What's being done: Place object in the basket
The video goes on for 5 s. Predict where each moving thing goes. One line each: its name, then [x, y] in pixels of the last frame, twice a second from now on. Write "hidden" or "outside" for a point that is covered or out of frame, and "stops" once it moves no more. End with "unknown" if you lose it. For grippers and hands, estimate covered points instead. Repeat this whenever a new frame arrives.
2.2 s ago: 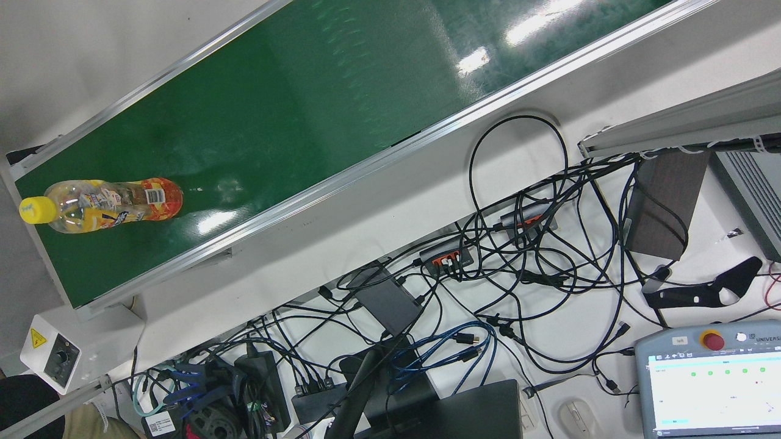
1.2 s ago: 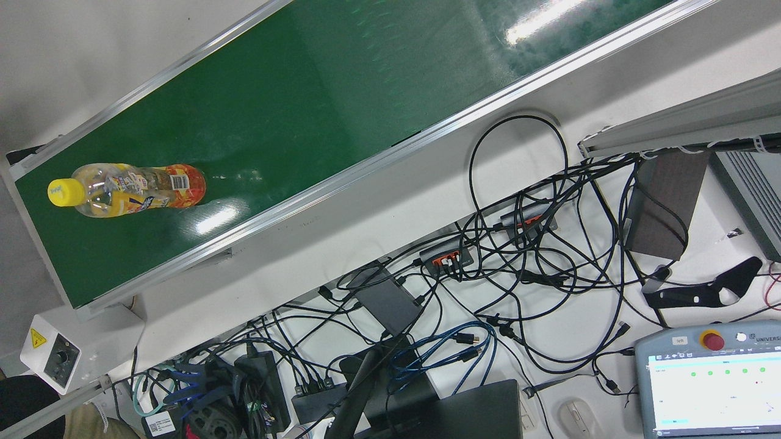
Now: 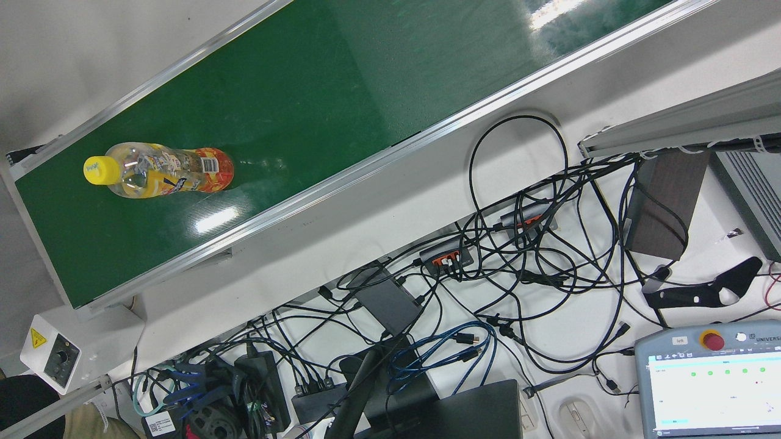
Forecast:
plastic bottle with yellow cap: [160, 171] [172, 162] [186, 153] [200, 144] [214, 135] [230, 126] [245, 117] [261, 108] [276, 98] [292, 89] [308, 79]

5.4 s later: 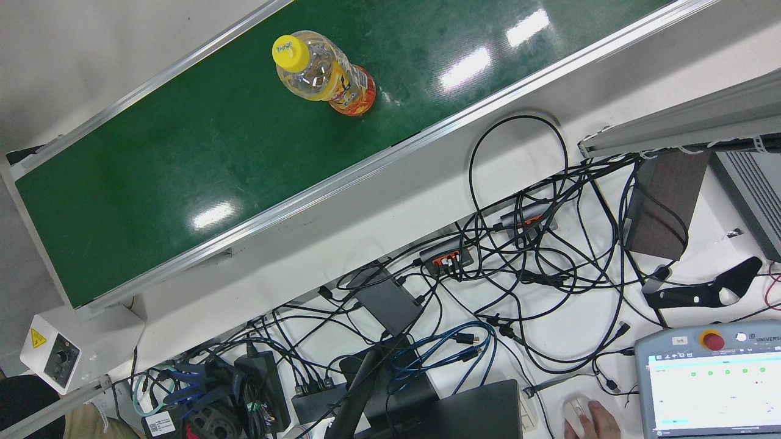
plastic bottle with yellow cap: [321, 72] [341, 61] [360, 49] [379, 39] [398, 29] [417, 20] [437, 14] [458, 9] [478, 5] [496, 3] [514, 2]

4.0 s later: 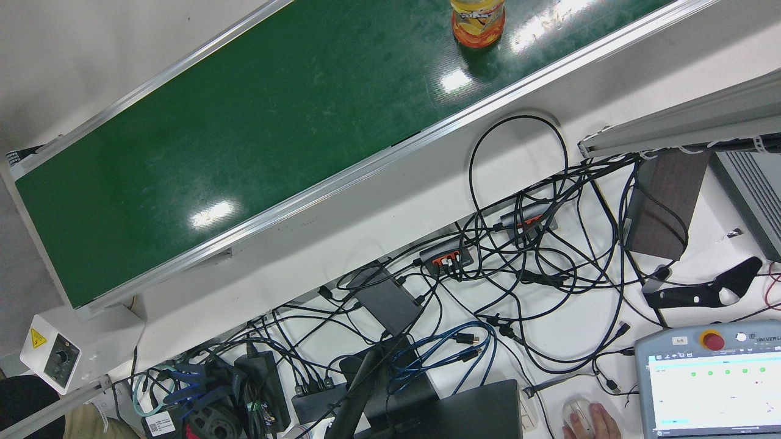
plastic bottle with yellow cap: [477, 5] [495, 3] [513, 2] hidden hidden hidden hidden hidden hidden hidden hidden

